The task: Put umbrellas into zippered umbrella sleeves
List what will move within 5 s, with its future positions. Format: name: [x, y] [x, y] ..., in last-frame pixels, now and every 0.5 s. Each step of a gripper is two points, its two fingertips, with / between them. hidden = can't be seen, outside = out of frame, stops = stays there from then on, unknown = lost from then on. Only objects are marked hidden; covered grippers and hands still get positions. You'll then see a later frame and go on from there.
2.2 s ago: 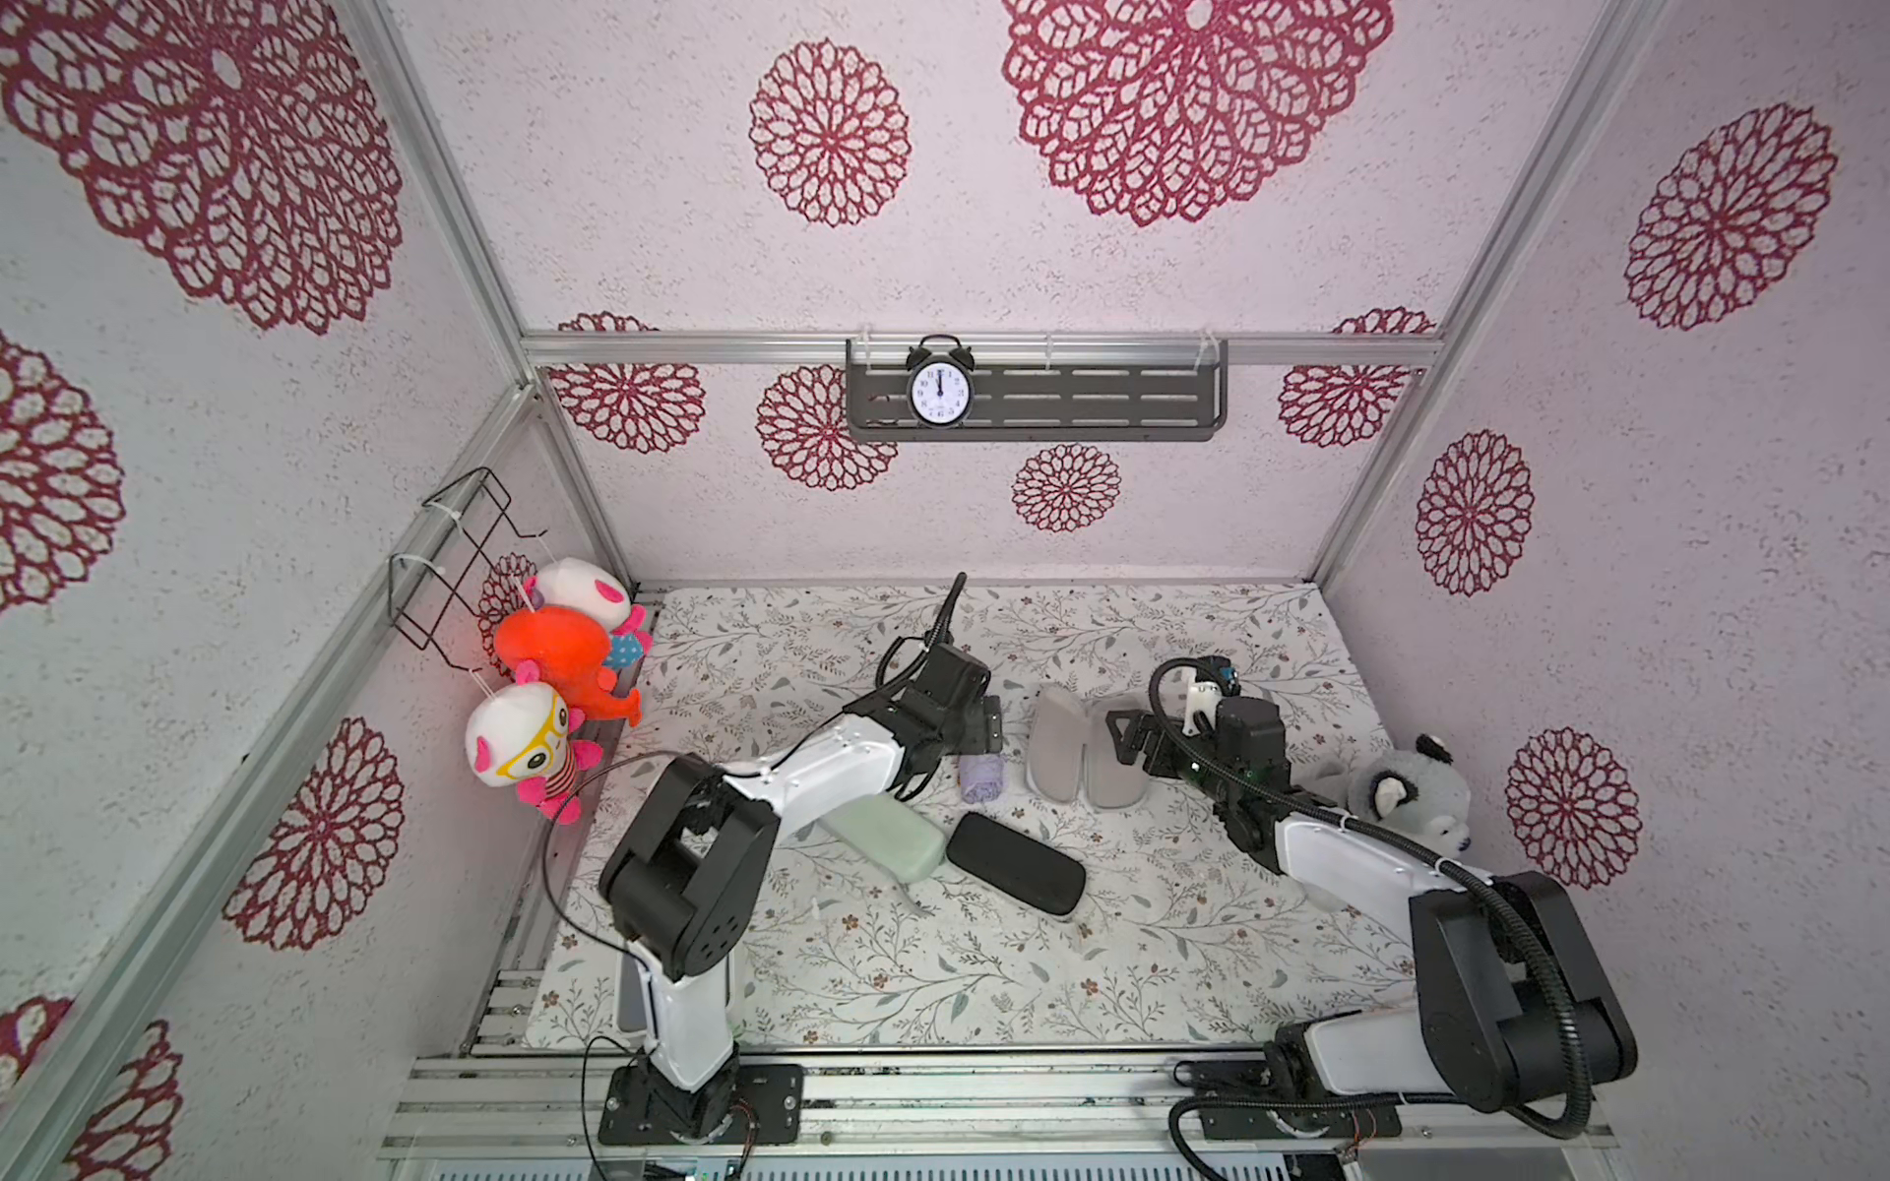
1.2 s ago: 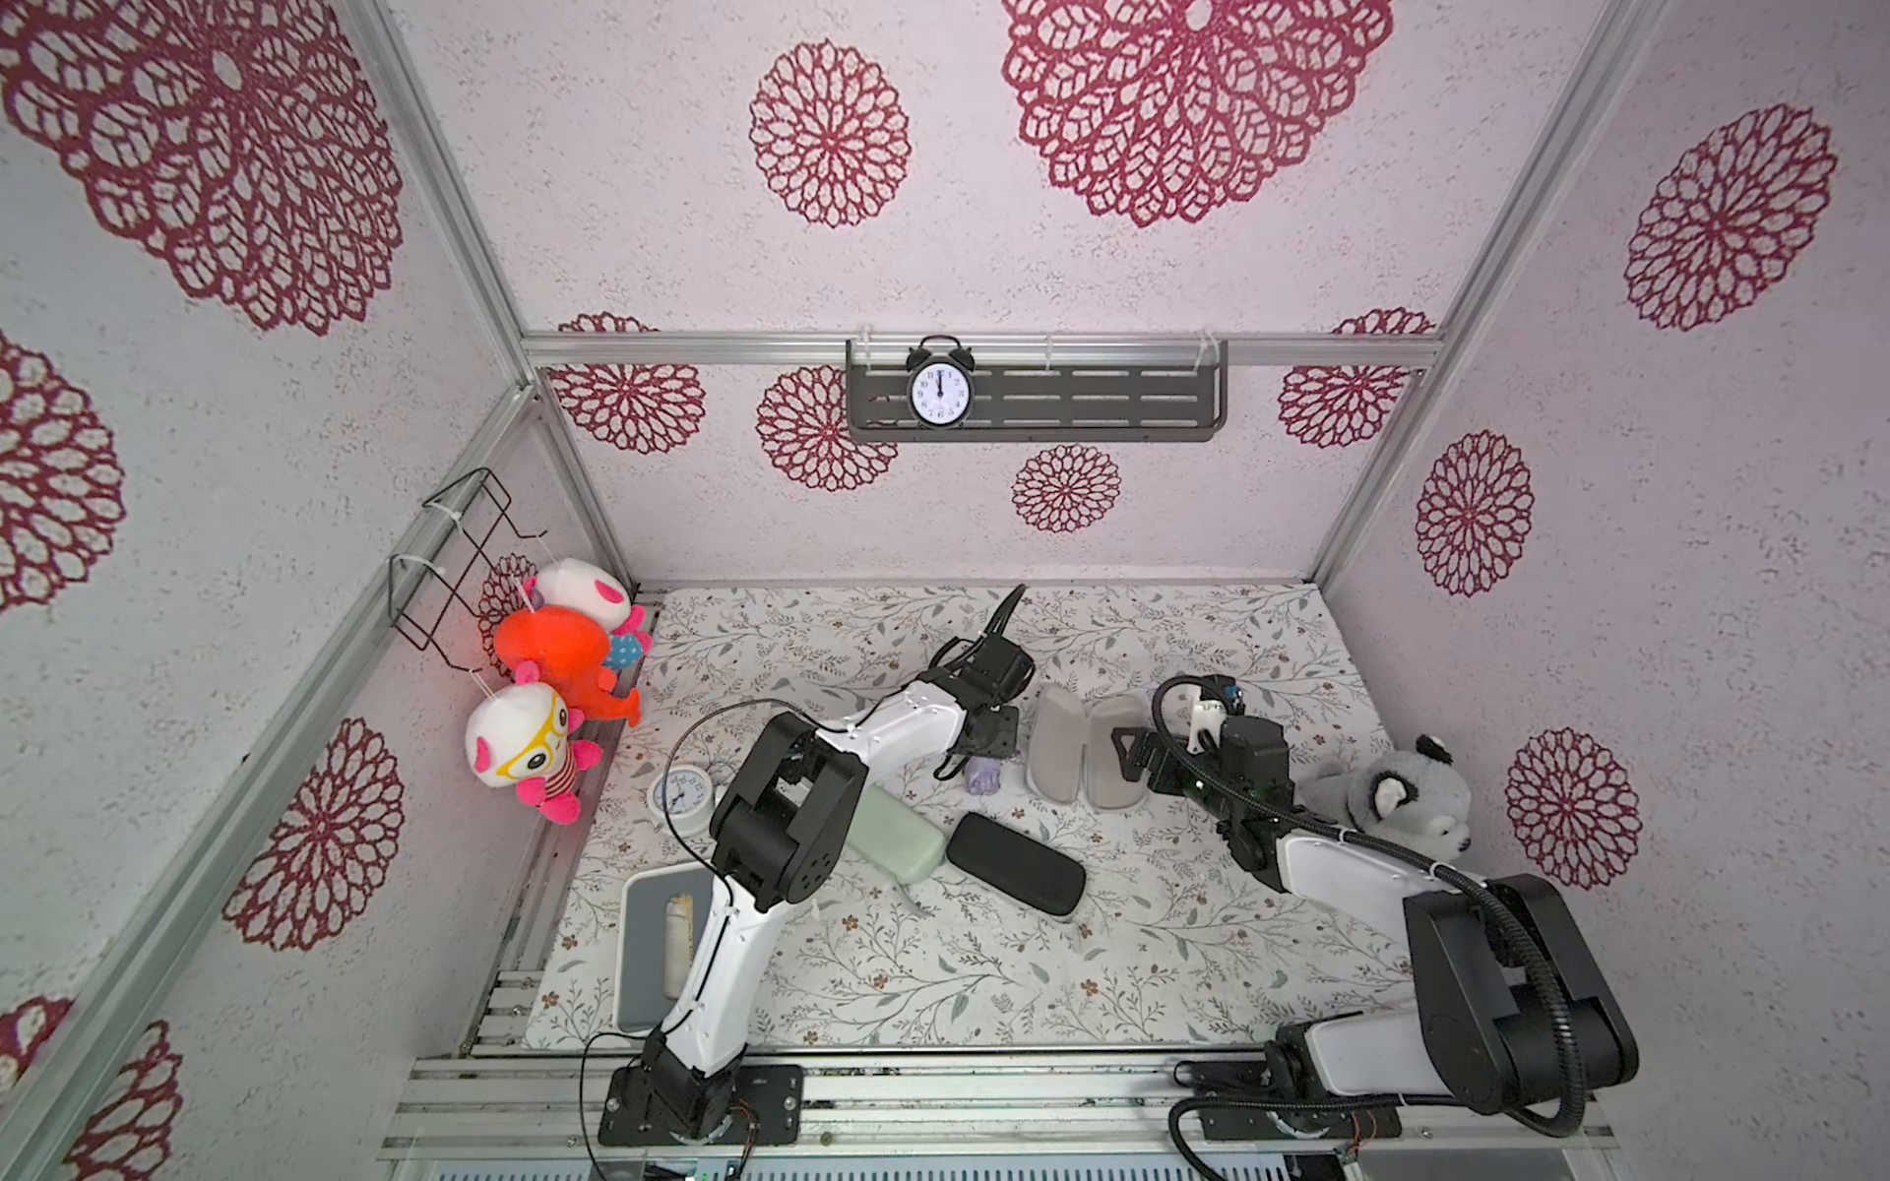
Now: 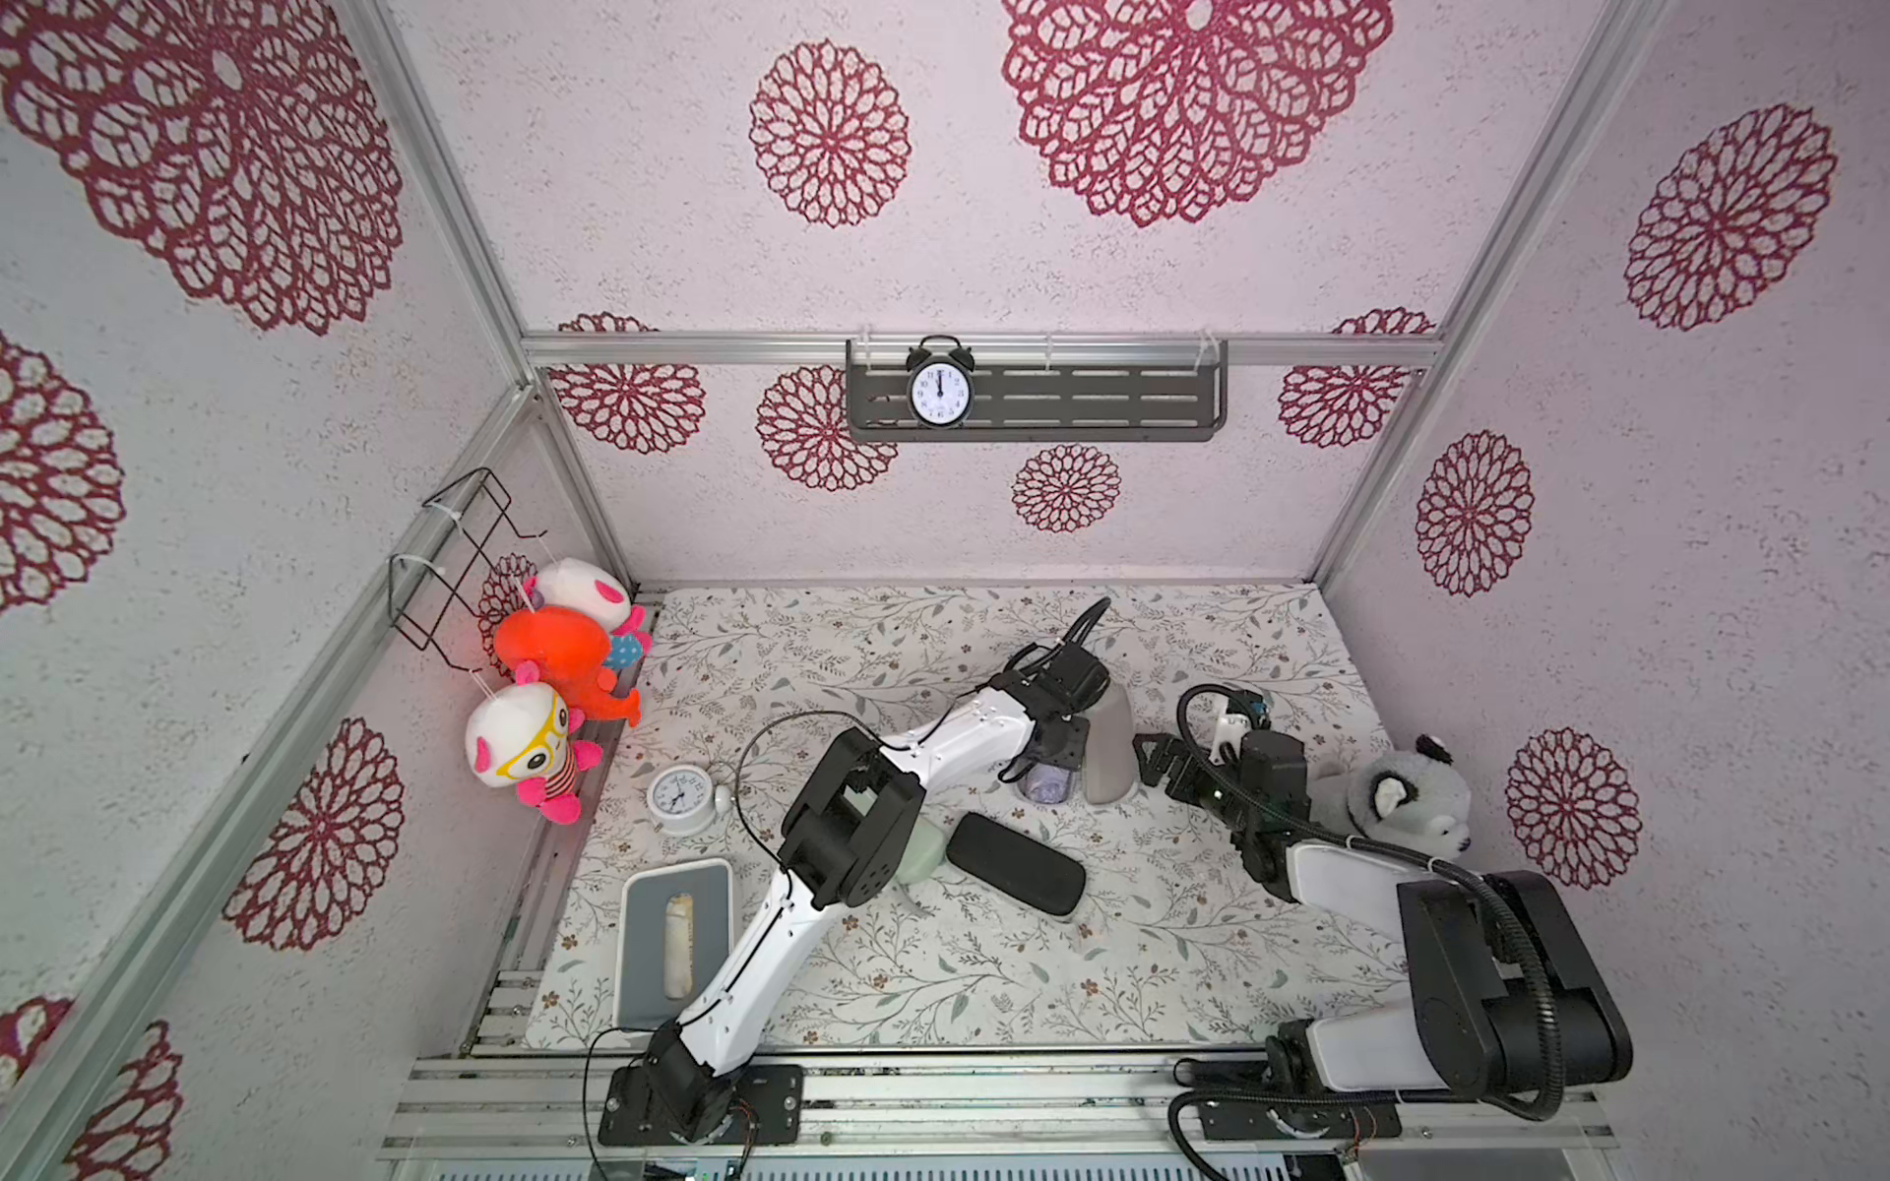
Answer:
lavender zippered sleeve: [1078, 744] [1075, 744] [1057, 741] [1045, 742] [1046, 744] [1047, 744] [1044, 746] [1038, 746] [1030, 744] [1026, 743] [1021, 730]
robot's left gripper: [1036, 740]/[1072, 749] [1018, 716]/[1070, 725] [992, 710]/[1018, 712] [976, 738]/[1010, 739] [1009, 709]/[1052, 710] [1027, 725]/[1049, 723] [1019, 730]/[1038, 728] [1007, 734]/[1028, 732] [999, 734]/[1009, 732] stops
robot's right gripper: [1139, 738]/[1193, 756] [1156, 738]/[1200, 757] [1085, 720]/[1122, 726] [1058, 716]/[1097, 718] [1056, 728]/[1090, 728] [1062, 737]/[1101, 742] [1057, 735]/[1092, 745] [1043, 732]/[1072, 740] [1021, 723]/[1047, 732] [1018, 730]/[1044, 737] [1013, 724]/[1029, 730]

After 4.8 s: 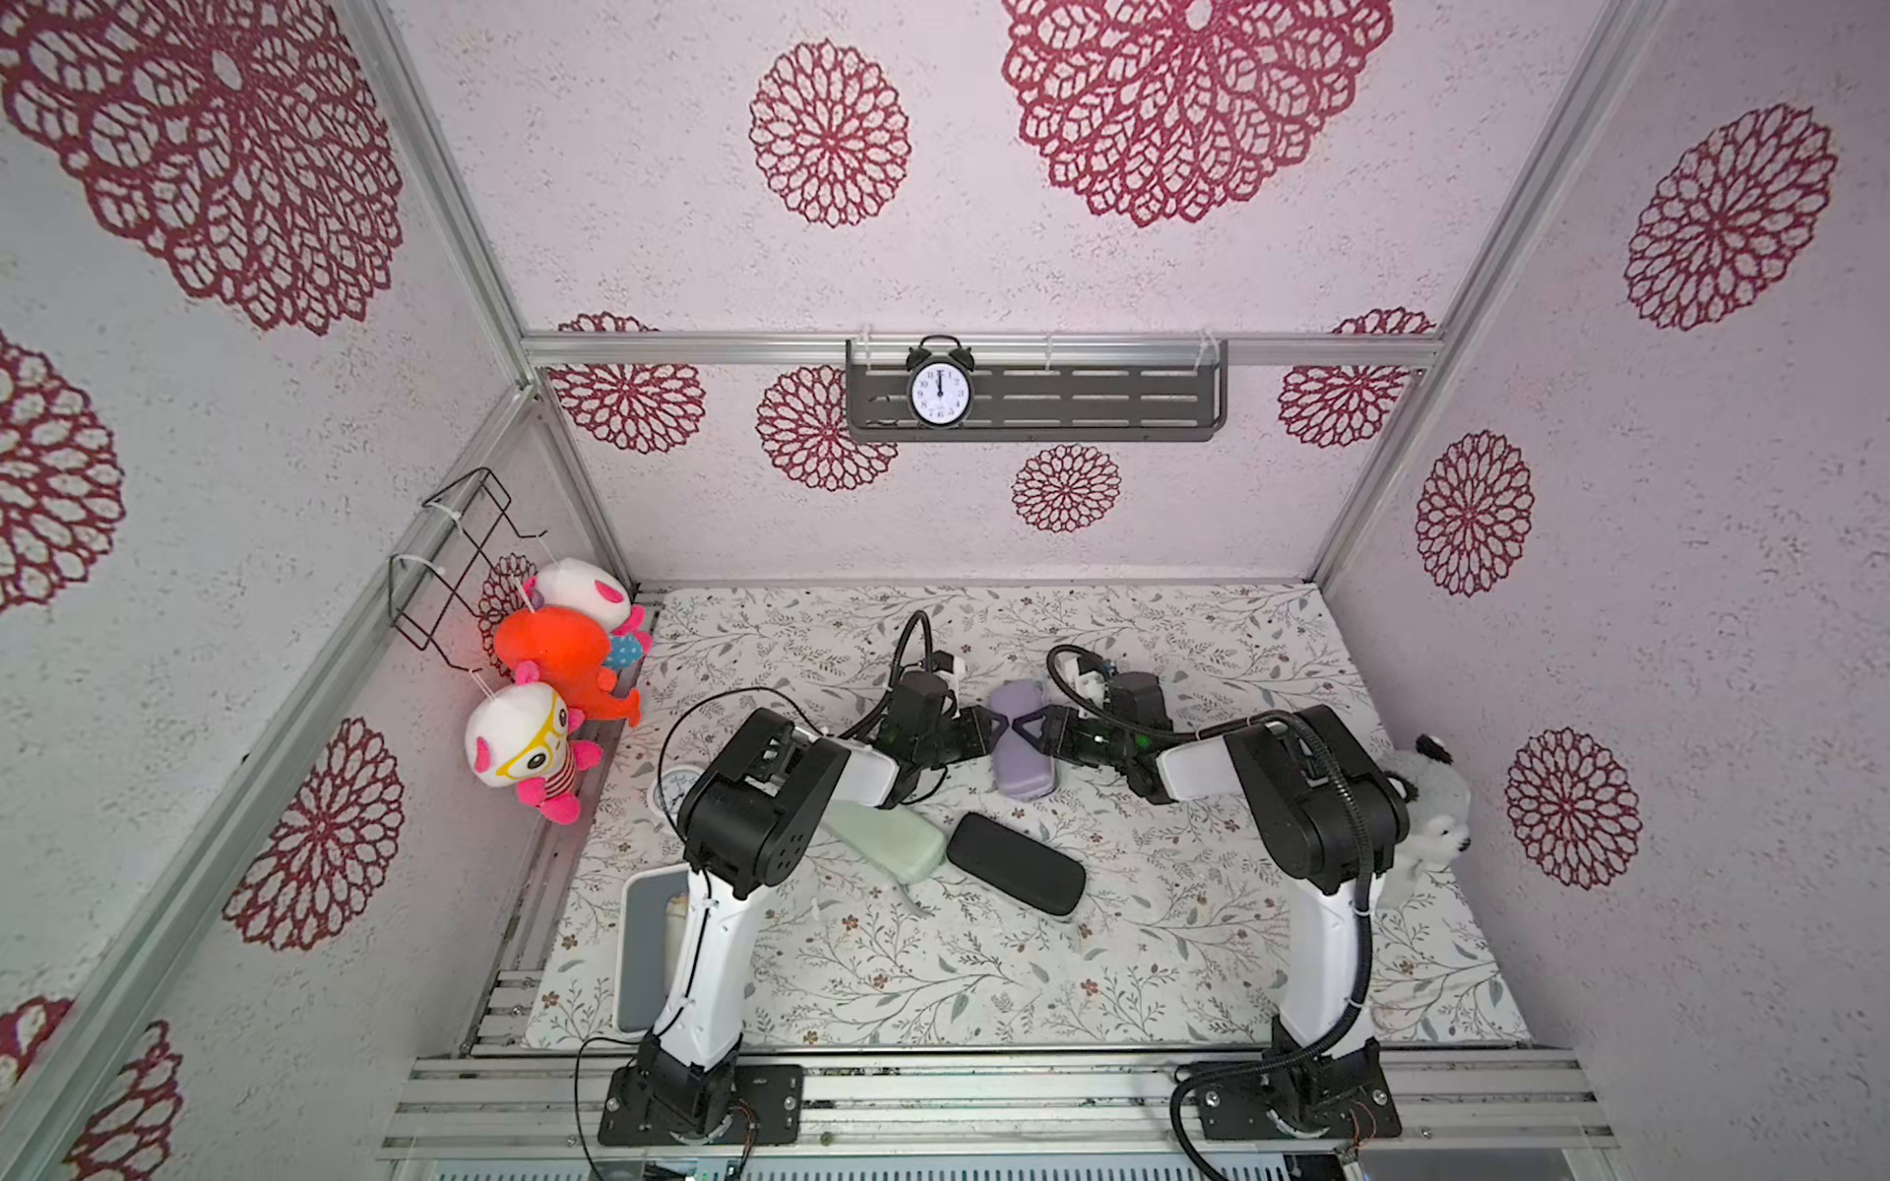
lavender zippered sleeve: [1022, 738] [1020, 719] [1019, 709] [1021, 714] [1027, 712] [1032, 713] [1034, 711] [1027, 724] [994, 734] stops
robot's left gripper: [995, 732]/[1005, 730] [969, 756]/[996, 750] [971, 738]/[1004, 743] [1013, 722]/[1040, 738] [1031, 725]/[1043, 732] [1035, 728]/[1047, 736] [1050, 740]/[1064, 752] [1053, 750]/[1061, 756] [1002, 758]/[1008, 766] [998, 775]/[1005, 782] [999, 777]/[1005, 784]
robot's right gripper: [1013, 725]/[1031, 731] [1009, 723]/[1023, 729] [1024, 678]/[1035, 680] [1009, 693]/[1017, 693] [1026, 700]/[1033, 698] [1022, 704]/[1033, 701] [1022, 701]/[1028, 697] [1011, 717]/[1030, 704] [1068, 725]/[1098, 696] [1025, 746]/[1043, 715] [1022, 720]/[1026, 712]

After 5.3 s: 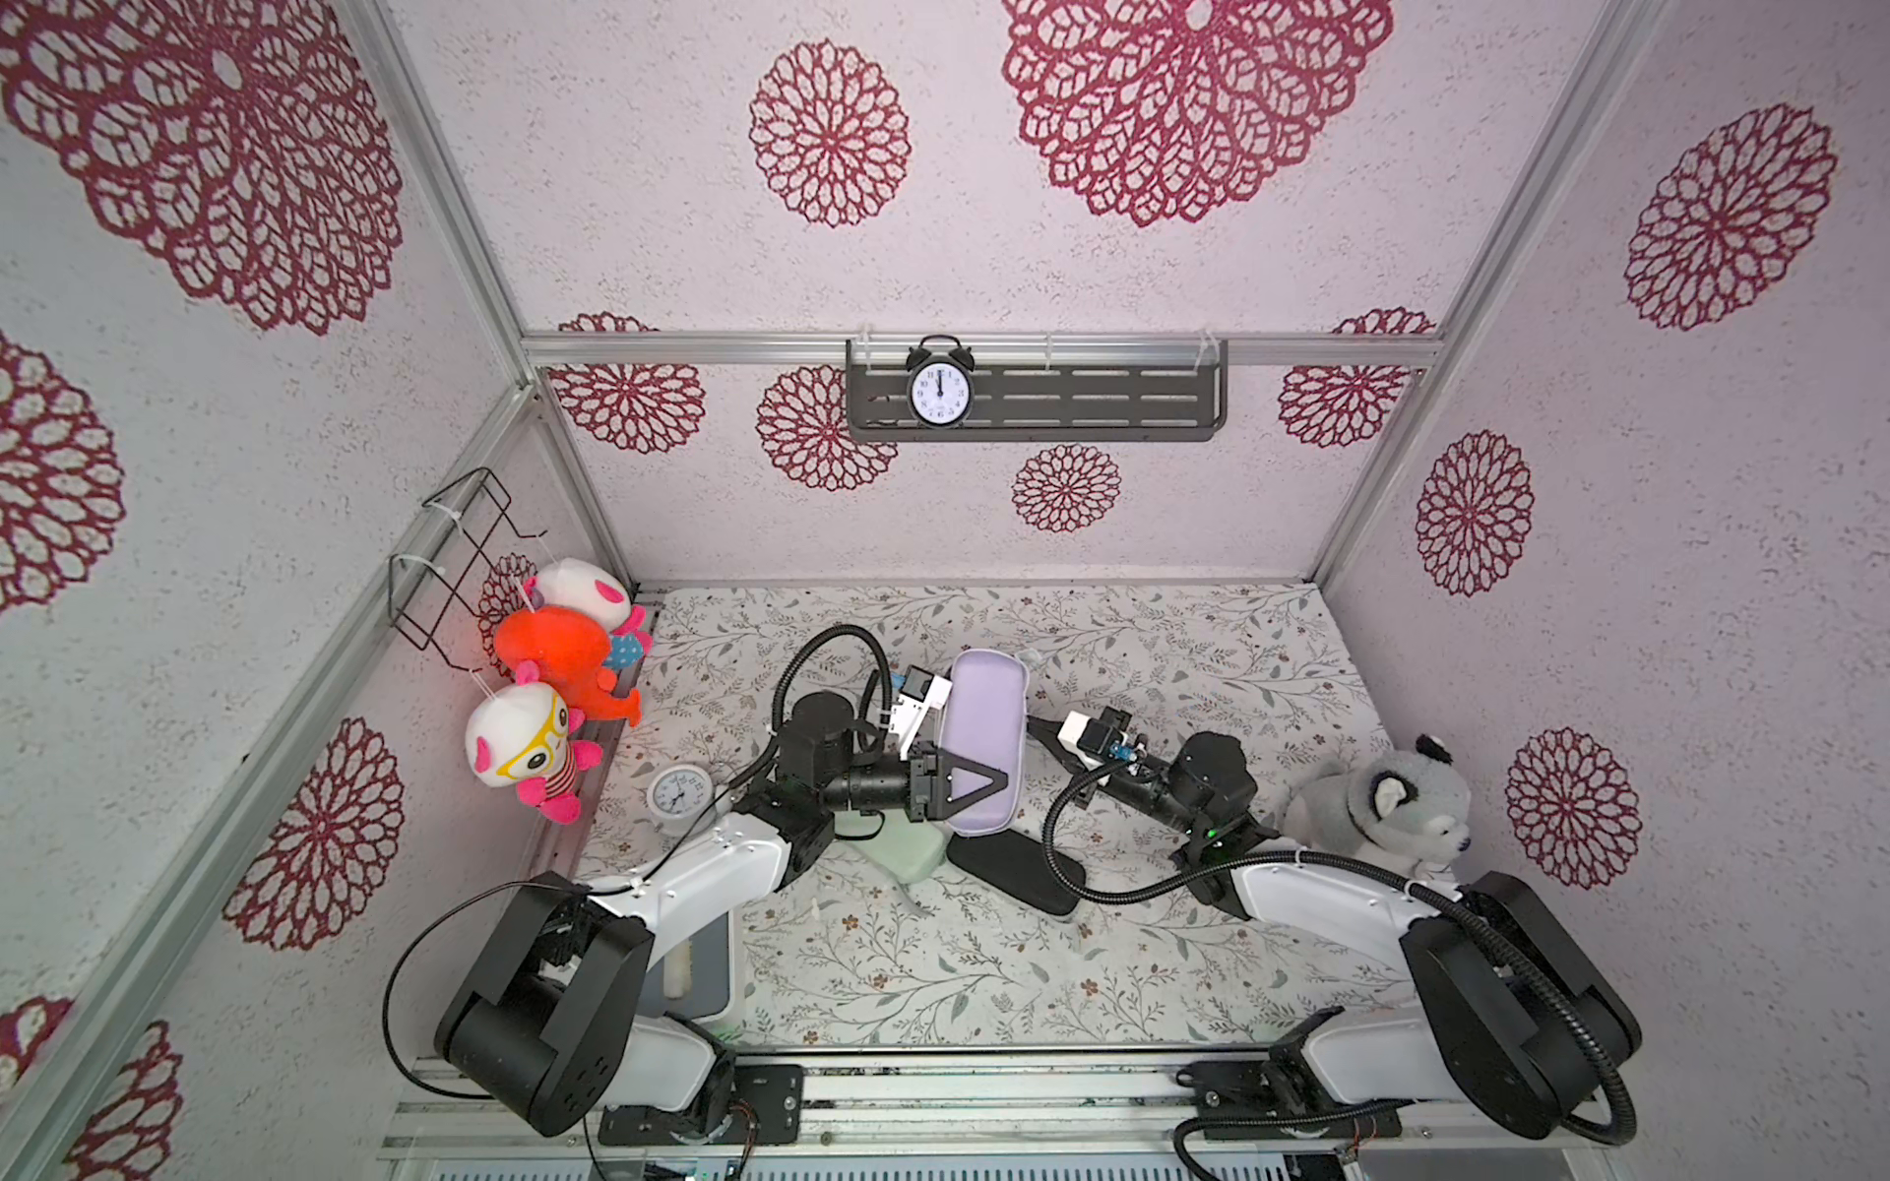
lavender zippered sleeve: [983, 738] [979, 736] [975, 732] [983, 727] [970, 707] [958, 692] [971, 702] [996, 728] [987, 732] [1007, 731] [1026, 729]
robot's left gripper: [998, 776]/[1005, 782] [994, 772]/[1002, 776] [987, 759]/[997, 762] [995, 757]/[1007, 760] [984, 732]/[1000, 734] [981, 712]/[998, 712] [999, 723]/[1013, 720] [1016, 757]/[1034, 747] [989, 760]/[1016, 738] [948, 769]/[979, 744] [923, 704]/[967, 692]
robot's right gripper: [1020, 722]/[1021, 719] [1020, 761]/[1022, 758] [1007, 810]/[1008, 807] [979, 829]/[980, 826] [960, 804]/[962, 802] [959, 785]/[960, 783] [977, 789]/[978, 787] [1008, 807]/[1010, 806] [1019, 784]/[1021, 783] [1070, 762]/[1072, 762] [1093, 739]/[1095, 739]

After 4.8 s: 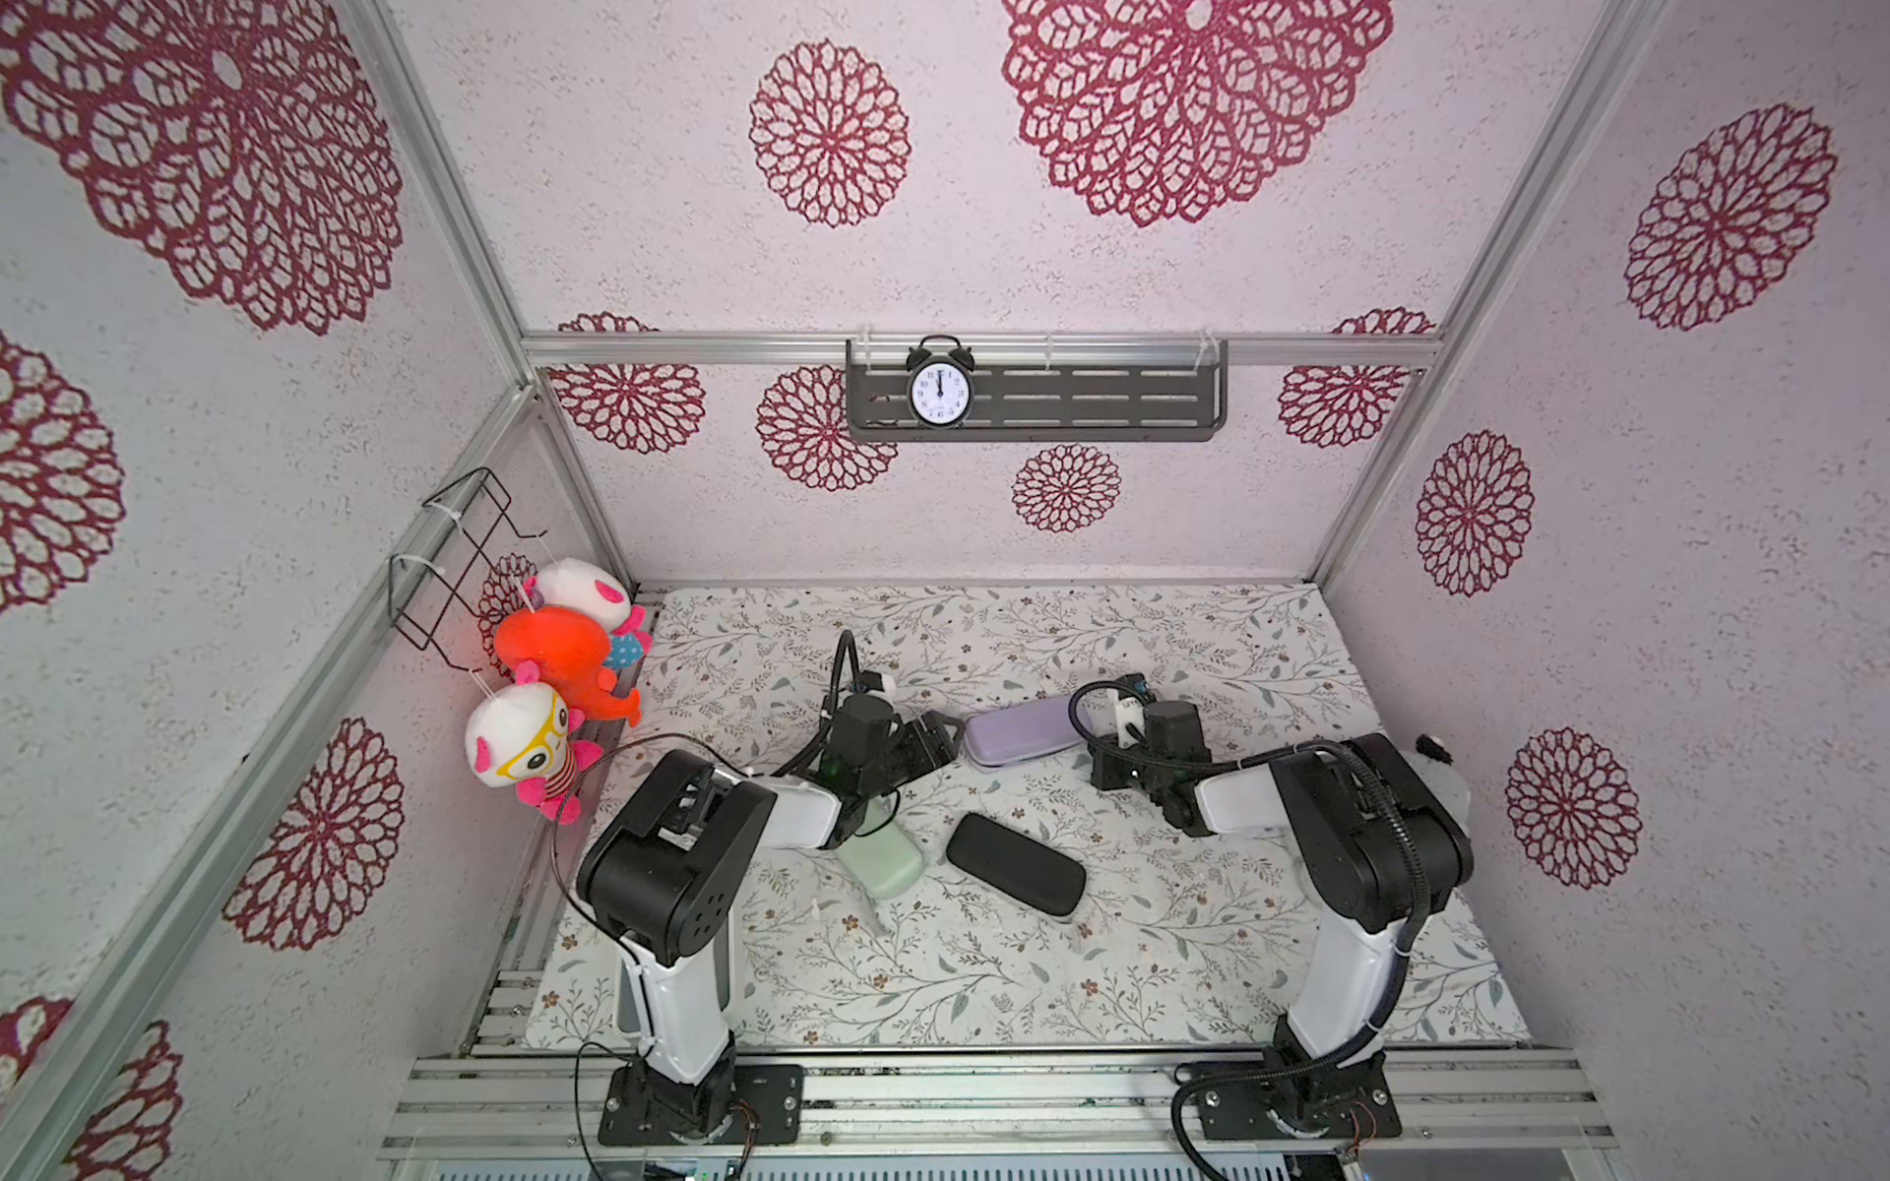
robot's left gripper: [925, 746]/[963, 726] [981, 690]/[1026, 699] [991, 721]/[1036, 737] [990, 720]/[1035, 732] [978, 718]/[1021, 722] [985, 734]/[1031, 740] [997, 741]/[1040, 745] [996, 741]/[1033, 739] [994, 741]/[1026, 736] [992, 759]/[1033, 755] [1015, 674]/[1063, 682]
robot's right gripper: [1093, 744]/[1095, 743] [1090, 740]/[1092, 740] [1086, 754]/[1088, 754] [1029, 772]/[1031, 771] [985, 774]/[986, 774] [1054, 758]/[1056, 757] [1056, 763]/[1057, 762] [998, 794]/[1000, 793] [992, 787]/[994, 786] [1023, 801]/[1025, 800] [1054, 801]/[1056, 800]

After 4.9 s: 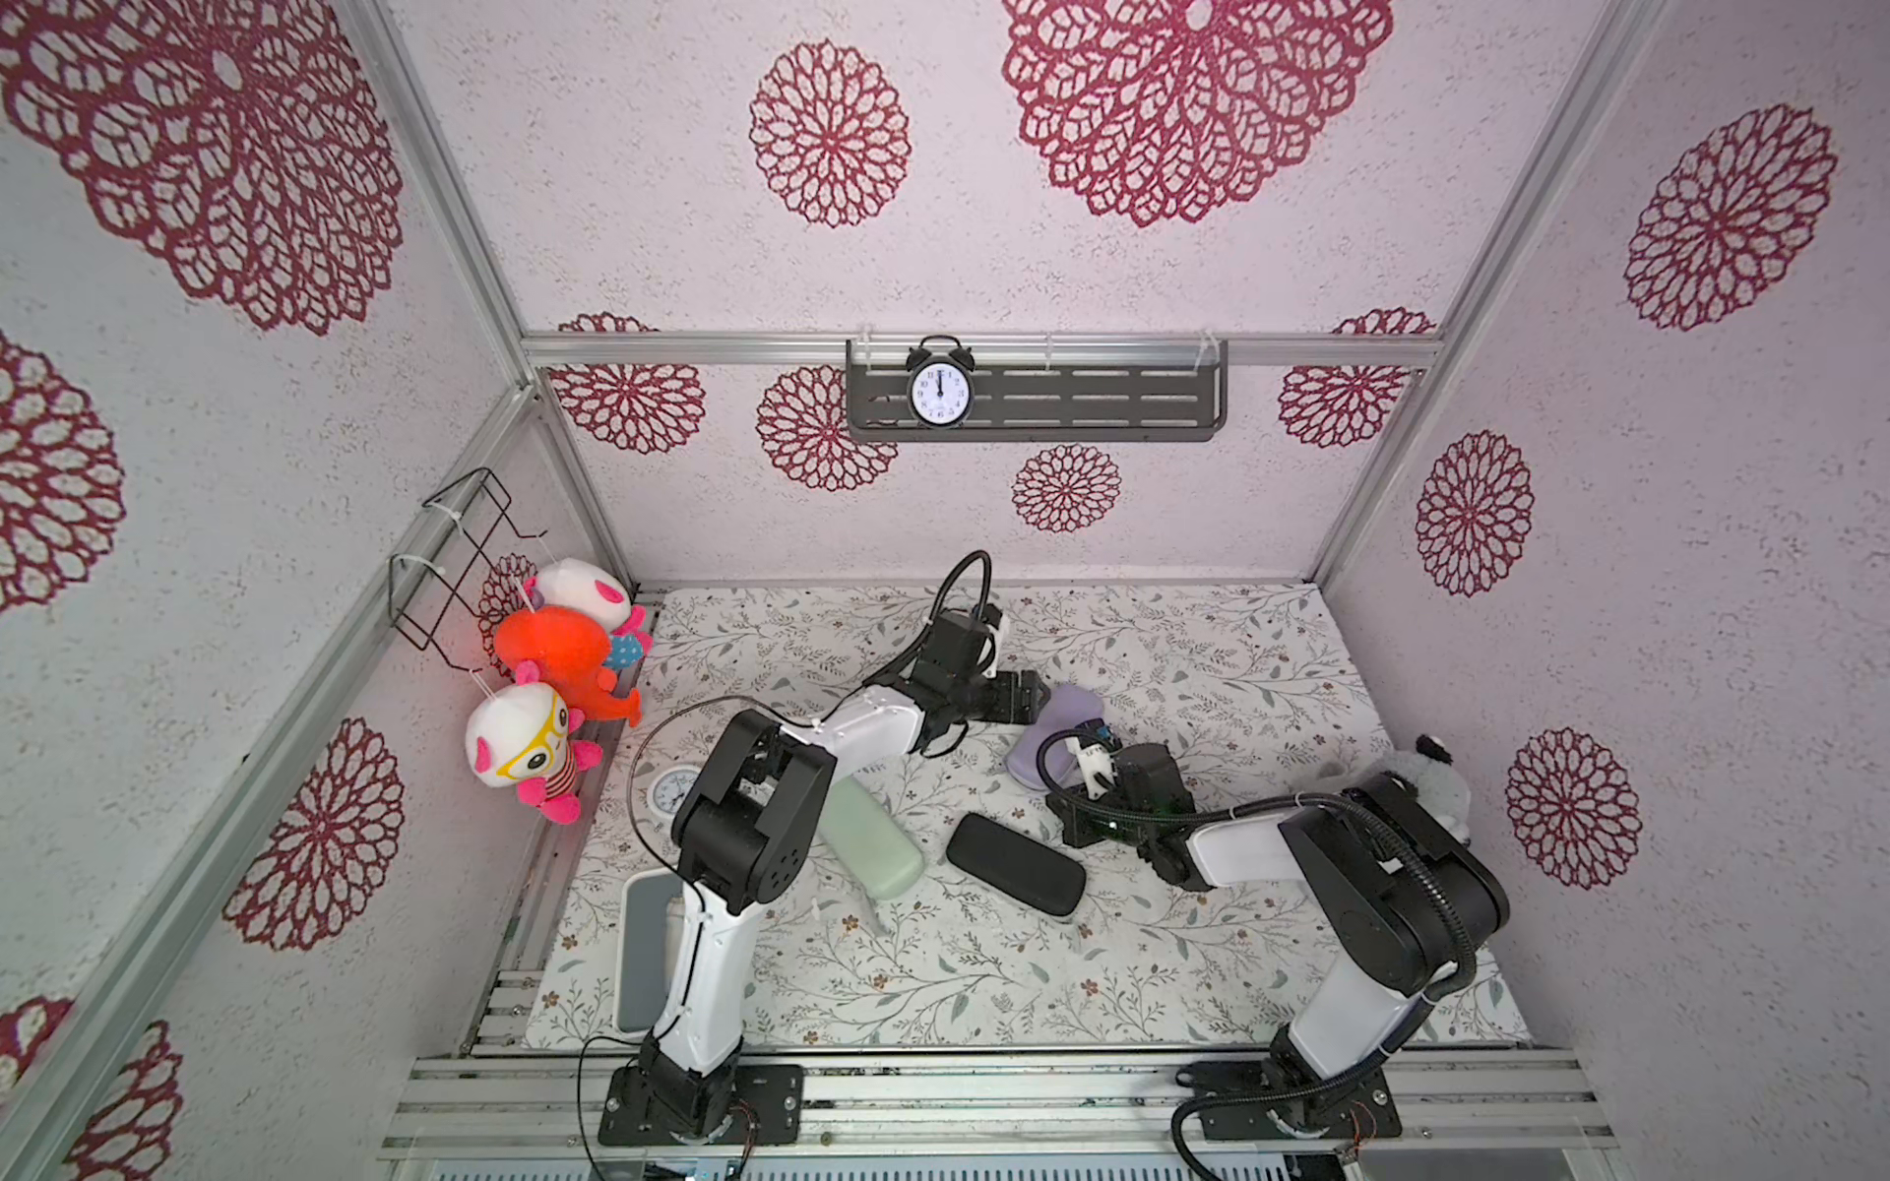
robot's left gripper: [1000, 692]/[1050, 696] [1042, 690]/[1082, 706] [1041, 717]/[1070, 722] [1041, 722]/[1065, 724] [1032, 723]/[1052, 723] [1008, 741]/[1029, 739] [966, 737]/[1018, 741] [976, 690]/[1022, 694] [997, 699]/[1032, 702] [1001, 704]/[1030, 705] [987, 695]/[1015, 694]
robot's right gripper: [1050, 799]/[1052, 798] [1061, 802]/[1063, 802] [1061, 809]/[1063, 809] [1030, 810]/[1031, 809] [1002, 797]/[1004, 796] [1060, 814]/[1062, 814] [1089, 792]/[1091, 792] [1080, 790]/[1082, 790] [1078, 793]/[1080, 793] [1058, 801]/[1060, 800] [1026, 783]/[1028, 783]

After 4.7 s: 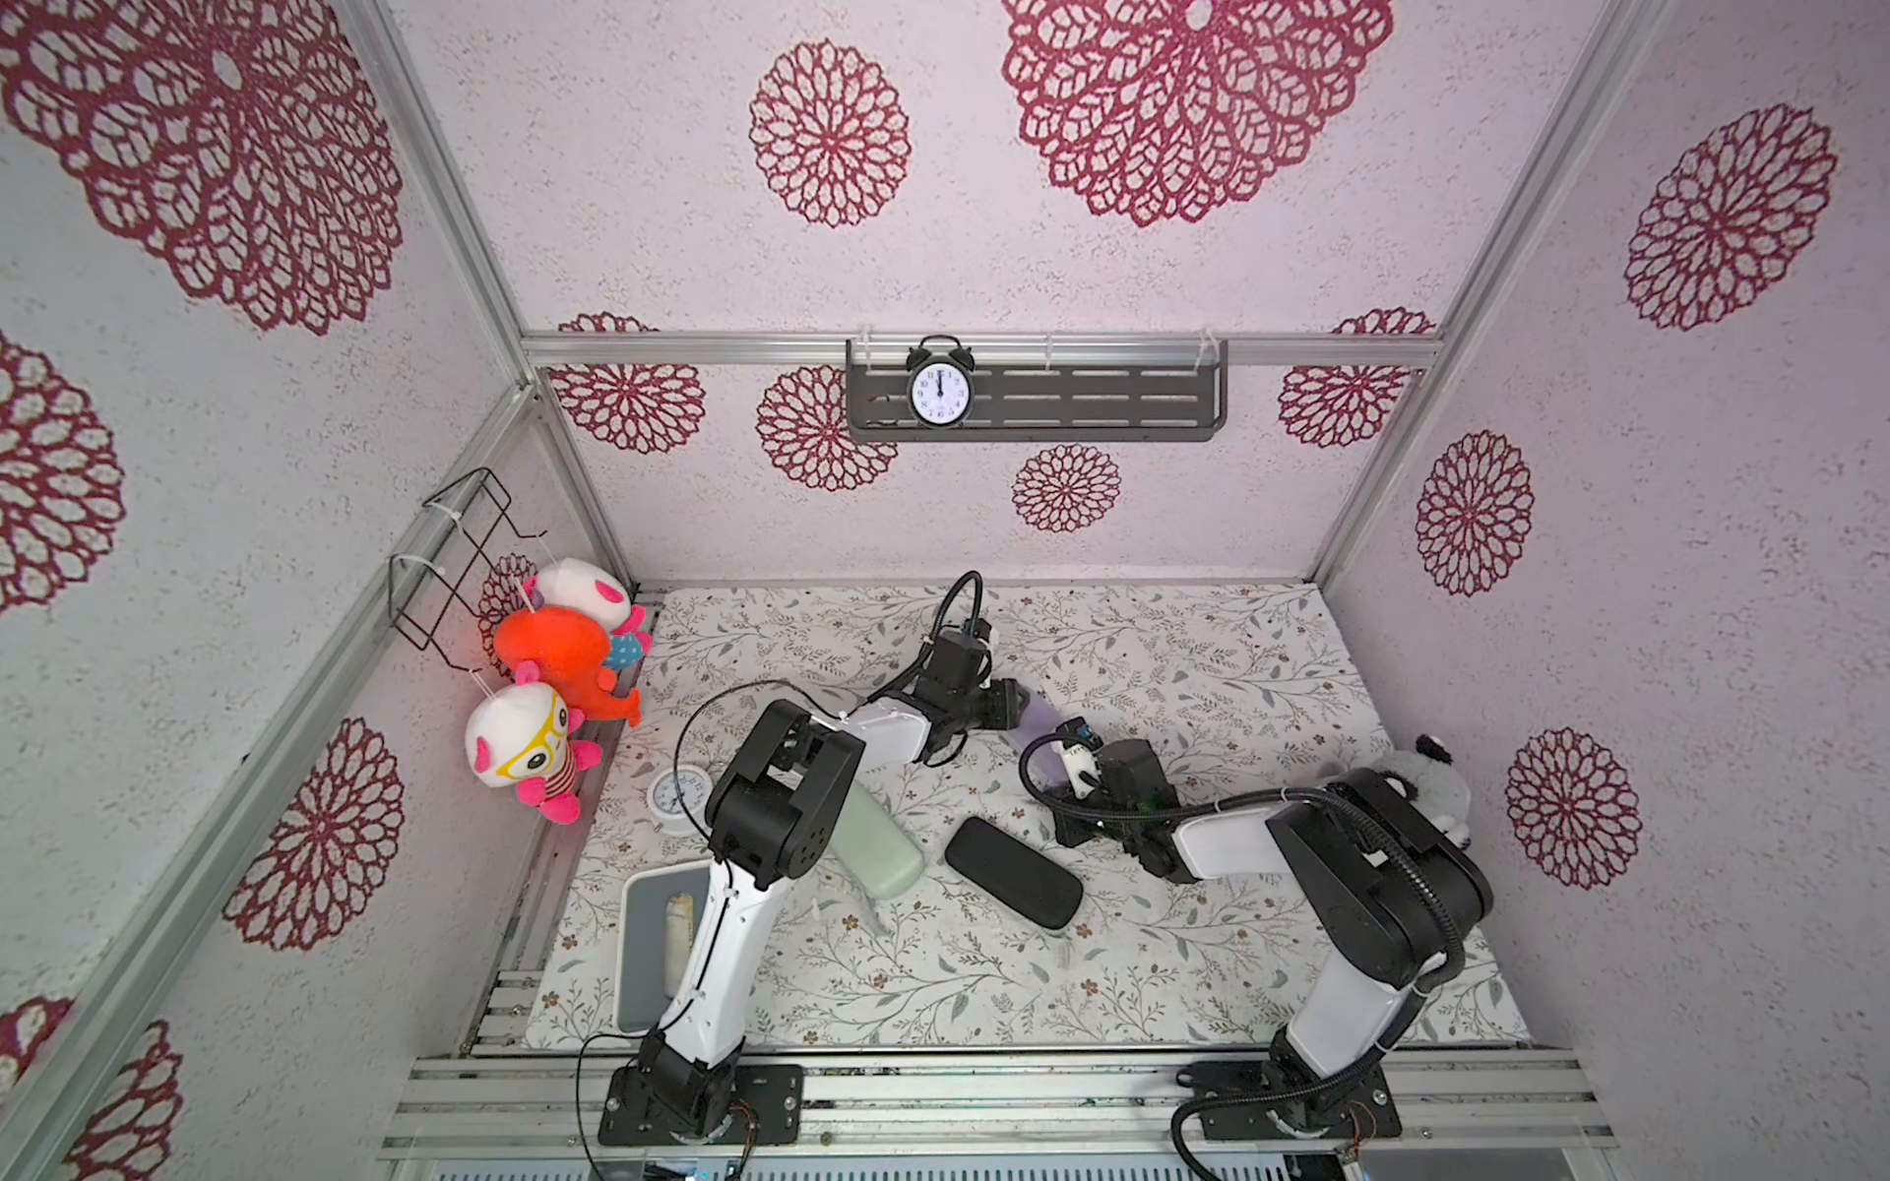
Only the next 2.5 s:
robot's left gripper: [1002, 705]/[1029, 705] [985, 699]/[1015, 698] [979, 752]/[1017, 752] [929, 712]/[991, 714] [663, 739]/[744, 720] [637, 764]/[709, 740]
robot's right gripper: [1044, 796]/[1046, 795] [1016, 784]/[1029, 778] [1048, 783]/[1070, 777] [1063, 742]/[1125, 727] [1201, 723]/[1279, 728] [1224, 755]/[1300, 766]

